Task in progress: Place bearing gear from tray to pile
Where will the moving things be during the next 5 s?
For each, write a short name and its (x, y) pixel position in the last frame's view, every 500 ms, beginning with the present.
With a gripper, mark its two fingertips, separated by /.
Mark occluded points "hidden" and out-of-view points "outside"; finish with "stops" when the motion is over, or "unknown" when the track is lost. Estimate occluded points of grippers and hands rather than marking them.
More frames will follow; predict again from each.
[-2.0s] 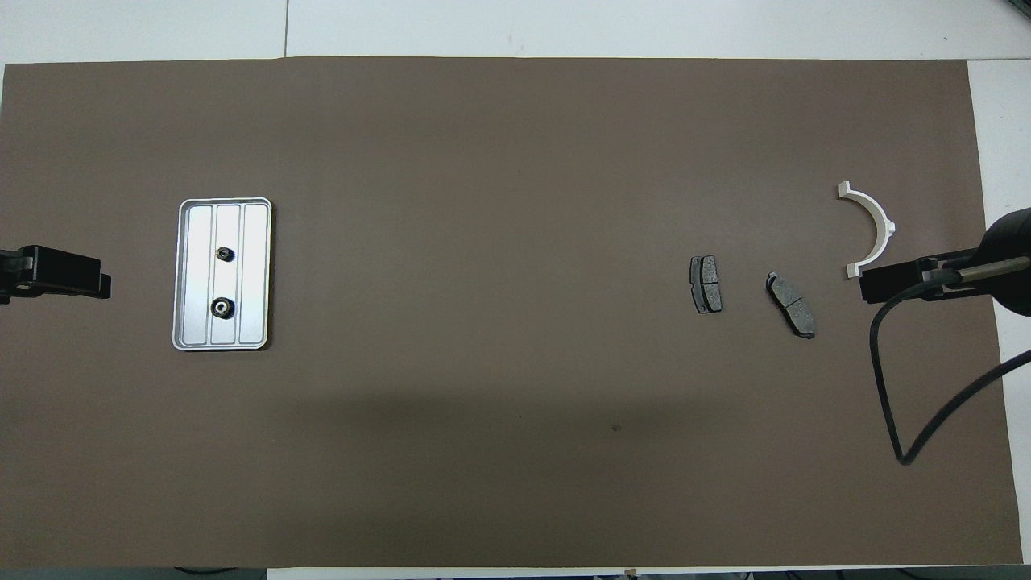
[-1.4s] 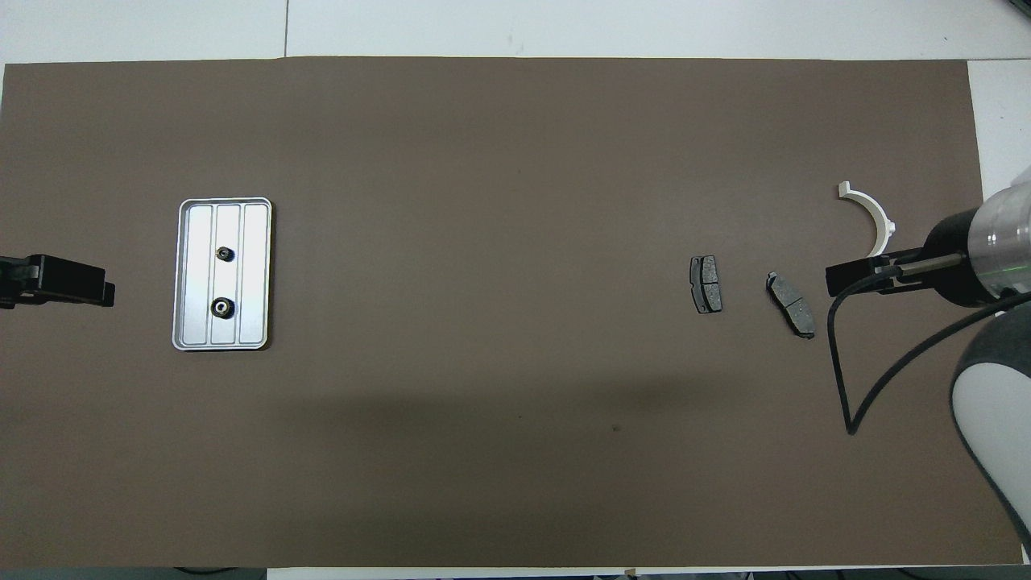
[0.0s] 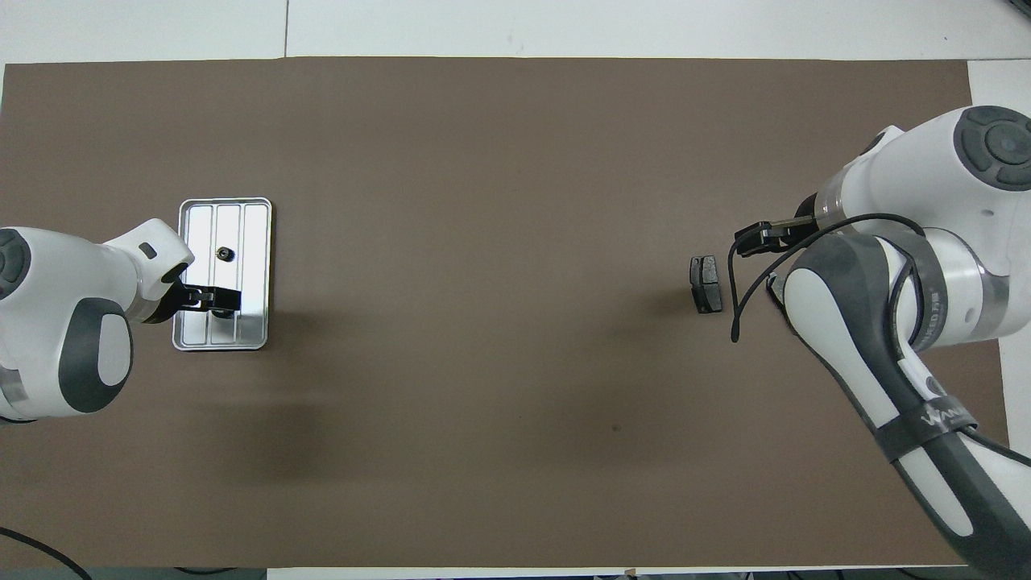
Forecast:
large black bearing gear: (222, 308) hidden hidden hidden (409, 238) (409, 238) hidden hidden hidden hidden hidden
robot's left gripper: (233, 304)/(175, 303) (244, 311)/(187, 310) (246, 310)/(201, 309) (227, 302)/(205, 301) (305, 243)/(280, 249) (482, 291)/(460, 301) (493, 296)/(473, 305) (493, 296)/(474, 305) (494, 296)/(475, 305) (497, 293)/(471, 305) (409, 245)/(350, 268)
robot's right gripper: (808, 241)/(743, 247) (808, 241)/(743, 246) (807, 241)/(743, 246) (806, 242)/(742, 245) (806, 242)/(742, 245) (810, 241)/(745, 244) (812, 238)/(746, 241) (813, 238)/(748, 241) (797, 243)/(732, 241) (753, 254)/(688, 249) (702, 269)/(639, 256)

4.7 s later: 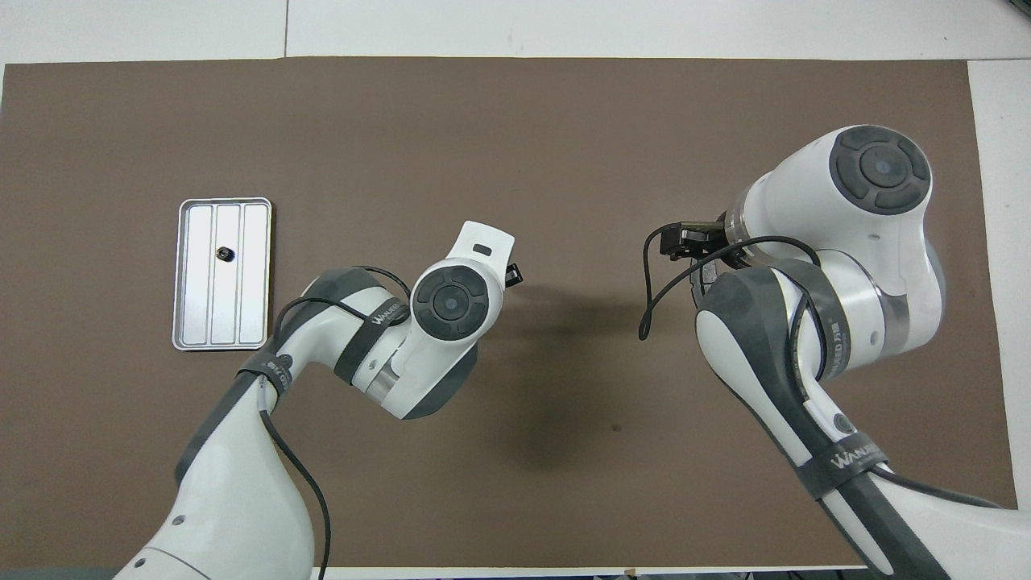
robot's left gripper: (496, 278)/(452, 299) (290, 234)/(222, 250) (190, 224)/(126, 231) (222, 235)/(164, 242) (235, 248)/(179, 253) (241, 257)/(190, 260) (232, 256)/(215, 257) (222, 247)/(208, 247) (354, 237)/(338, 241) (503, 288)/(490, 293) (499, 292)/(486, 297)
robot's right gripper: (743, 258)/(677, 251) (649, 284)/(589, 267) (555, 322)/(498, 303) (515, 321)/(464, 301) (518, 311)/(470, 290) (512, 309)/(475, 294) (503, 304)/(485, 296) (586, 254)/(564, 249) (787, 188)/(763, 192) (821, 190)/(800, 195) (801, 188)/(780, 194)

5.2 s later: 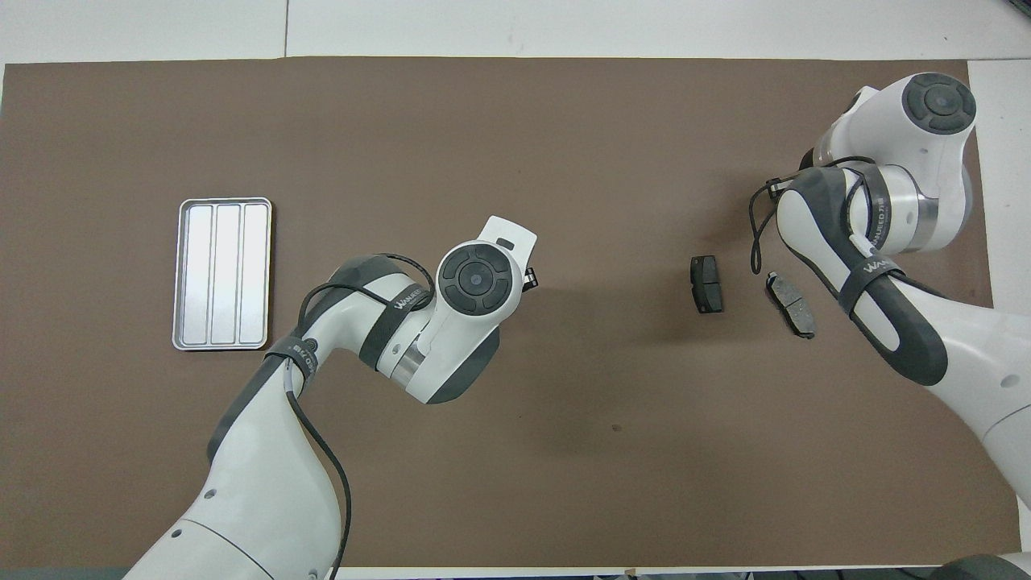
robot's left gripper: (502, 289)/(477, 298) (410, 211)/(345, 239) (52, 170)/outside (73, 250)/outside (65, 260)/outside (81, 270)/outside (89, 279)/outside (123, 279)/(31, 284) stops
robot's right gripper: (799, 189)/(779, 194) (792, 186)/(736, 197) (637, 248)/(573, 235) (542, 296)/(485, 273) (516, 304)/(466, 281) (518, 304)/(474, 283) (513, 290)/(492, 280) (510, 287)/(497, 281) (579, 244)/(564, 240) (728, 176)/(713, 178) (734, 183)/(720, 185)

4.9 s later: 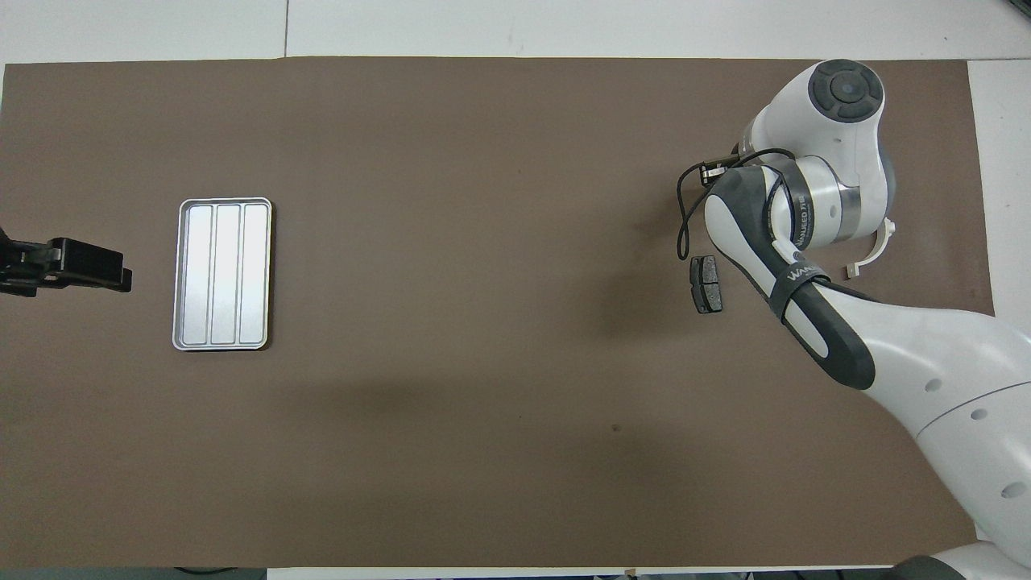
robot's right gripper: (736, 182)/(722, 184) (735, 185)/(719, 188) (756, 176)/(701, 184) (766, 167)/(709, 175) (832, 183)/(761, 189) (958, 271)/(860, 277) (957, 300)/(860, 305) (959, 321)/(863, 326) (959, 321)/(862, 326) (960, 321)/(863, 326) (969, 300)/(872, 304)

